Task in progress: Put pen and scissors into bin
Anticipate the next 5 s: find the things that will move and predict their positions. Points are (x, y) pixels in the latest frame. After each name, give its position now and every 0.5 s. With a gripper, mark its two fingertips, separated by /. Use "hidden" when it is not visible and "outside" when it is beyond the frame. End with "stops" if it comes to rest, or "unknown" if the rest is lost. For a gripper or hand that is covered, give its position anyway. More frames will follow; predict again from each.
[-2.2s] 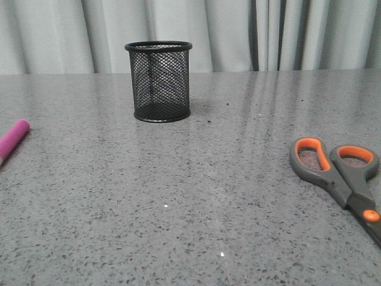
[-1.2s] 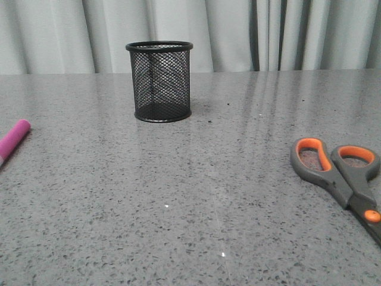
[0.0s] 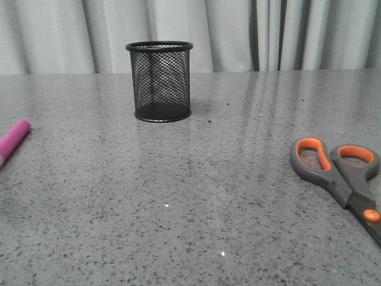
pink pen: (10, 142) (10, 142) (10, 142) (13, 137) (86, 69) (158, 10) (159, 49) (158, 69) stops
left gripper: outside outside (24, 127)/(1, 126) (31, 131)/(17, 128) outside outside (167, 10)/(163, 6) outside outside outside outside

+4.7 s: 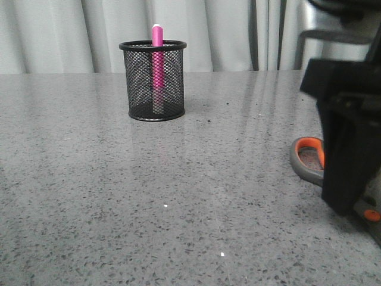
grey and orange scissors: (347, 186) hidden hidden hidden (141, 7) (144, 25) (145, 43) (149, 50) stops
right gripper: (341, 211)/(380, 201) outside outside outside (128, 8)/(137, 5) (131, 21)/(140, 17) (127, 19)/(146, 17) outside outside outside outside

